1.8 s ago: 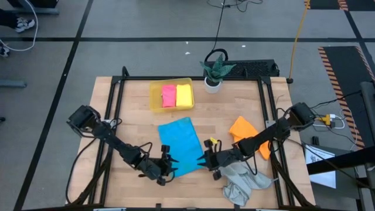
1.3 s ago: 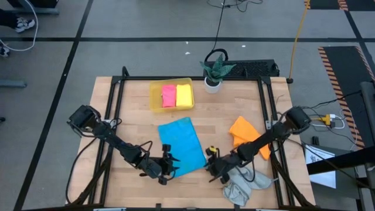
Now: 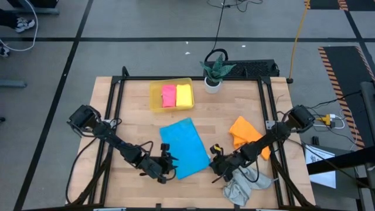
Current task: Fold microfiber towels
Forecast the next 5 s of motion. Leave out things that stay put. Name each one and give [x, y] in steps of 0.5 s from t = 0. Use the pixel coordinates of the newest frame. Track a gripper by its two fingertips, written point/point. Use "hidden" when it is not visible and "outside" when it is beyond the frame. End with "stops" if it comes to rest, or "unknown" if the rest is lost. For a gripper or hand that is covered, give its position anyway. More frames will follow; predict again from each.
robot's left gripper: [179, 160]/[178, 166] [173, 151]/[173, 157] [172, 151]/[173, 157] [170, 147]/[171, 153] [173, 145]/[174, 151] [172, 142]/[173, 148] [176, 174]/[174, 180] [173, 177]/[170, 184] [172, 172]/[168, 179] [173, 173]/[170, 178] [174, 176]/[171, 181]
robot's right gripper: [209, 165]/[209, 165] [209, 164]/[209, 164] [211, 164]/[211, 164] [210, 167]/[209, 162] [207, 161]/[207, 160] [199, 169]/[199, 168] [201, 172]/[200, 168] [201, 171]/[199, 166] [199, 169]/[198, 164] [200, 169]/[199, 164] [203, 169]/[201, 165]

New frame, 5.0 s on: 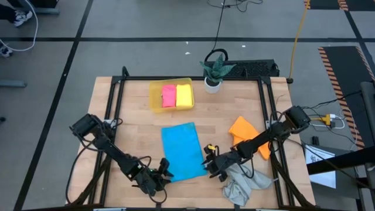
blue microfiber towel: [183, 152] [182, 153] [182, 154] [182, 154] [182, 154] [182, 154] [181, 154] [182, 154] [186, 157] [188, 158] [189, 156]
robot's left gripper: [174, 176]/[171, 181] [173, 181]/[173, 181] [173, 178]/[173, 179] [175, 175]/[173, 180] [172, 175]/[168, 185] [175, 178]/[172, 186] [176, 179]/[174, 185] [176, 181]/[176, 181] [172, 190]/[172, 190] [171, 171]/[171, 171] [173, 165]/[171, 172]
robot's right gripper: [203, 169]/[201, 165] [205, 171]/[203, 167] [209, 174]/[204, 170] [205, 171]/[202, 169] [202, 168]/[202, 168] [203, 167]/[203, 167] [202, 166]/[202, 166] [205, 161]/[205, 161] [206, 177]/[205, 177] [204, 163]/[204, 163] [206, 162]/[206, 162]

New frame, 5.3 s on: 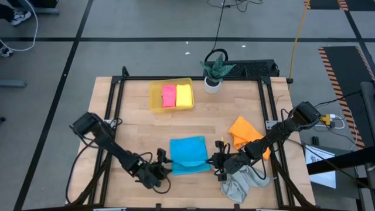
robot's left gripper: [174, 162]/[173, 170] [172, 163]/[171, 170] [175, 157]/[175, 164] [171, 153]/[173, 160] [174, 153]/[176, 159] [177, 157]/[179, 163] [175, 161]/[175, 162] [173, 152]/[173, 152] [173, 151]/[173, 151] [174, 156]/[174, 157] [174, 160]/[174, 160]
robot's right gripper: [206, 162]/[206, 162] [206, 162]/[206, 162] [206, 161]/[206, 161] [207, 161]/[207, 161] [206, 161]/[206, 161] [206, 161]/[206, 161] [205, 162]/[205, 162] [207, 149]/[207, 149] [206, 152]/[207, 146] [200, 149]/[200, 141] [200, 150]/[200, 143]

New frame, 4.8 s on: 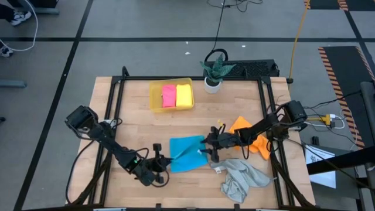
robot's left gripper: [174, 159]/[174, 160] [174, 160]/[174, 160] [174, 160]/[174, 161] [175, 159]/[175, 163] [175, 152]/[176, 158] [173, 146]/[175, 152] [173, 146]/[175, 152] [176, 148]/[177, 154] [181, 148]/[182, 148] [185, 159]/[185, 159] [184, 163]/[183, 163]
robot's right gripper: [200, 150]/[200, 143] [200, 151]/[200, 144] [196, 149]/[196, 142] [195, 148]/[195, 147] [201, 144]/[201, 144] [201, 136]/[201, 136] [202, 137]/[203, 135] [204, 140]/[205, 135] [202, 140]/[203, 135] [208, 143]/[209, 135] [199, 144]/[200, 136]

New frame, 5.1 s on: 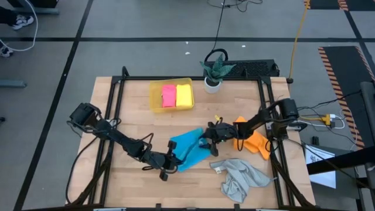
blue microfiber towel: [191, 149] [191, 149] [191, 148] [191, 146] [190, 145] [189, 144] [189, 143] [189, 143] [188, 142] [187, 142] [186, 144]
robot's left gripper: [184, 163]/[183, 163] [183, 163]/[183, 163] [183, 162]/[182, 163] [181, 146]/[182, 147] [177, 142]/[177, 142] [174, 138]/[174, 139] [173, 136]/[173, 136] [170, 130]/[173, 136] [174, 134]/[177, 140] [168, 134]/[170, 136] [173, 140]/[173, 140]
robot's right gripper: [198, 146]/[198, 138] [196, 144]/[196, 143] [199, 146]/[199, 146] [203, 139]/[203, 139] [200, 133]/[200, 133] [197, 130]/[197, 130] [197, 130]/[198, 130] [197, 130]/[198, 127] [196, 135]/[197, 131] [199, 134]/[199, 134] [199, 149]/[199, 149]

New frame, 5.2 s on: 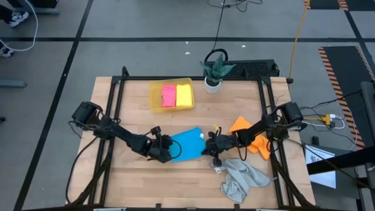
blue microfiber towel: [186, 145] [186, 145] [186, 145] [186, 145] [188, 145] [190, 145] [190, 144] [189, 143] [188, 142] [190, 139] [192, 136]
robot's left gripper: [171, 140]/[171, 141] [174, 143]/[174, 144] [174, 143]/[174, 143] [175, 142]/[175, 143] [180, 141]/[180, 141] [170, 135]/[170, 135] [175, 138]/[175, 138] [175, 139]/[175, 139] [179, 146]/[179, 146] [184, 153]/[184, 153] [178, 139]/[178, 139]
robot's right gripper: [201, 154]/[201, 154] [198, 151]/[198, 151] [201, 153]/[201, 153] [202, 151]/[202, 151] [200, 141]/[200, 141] [203, 129]/[203, 129] [201, 139]/[201, 139] [203, 140]/[203, 140] [203, 155]/[203, 155] [209, 130]/[209, 130] [198, 144]/[198, 144]

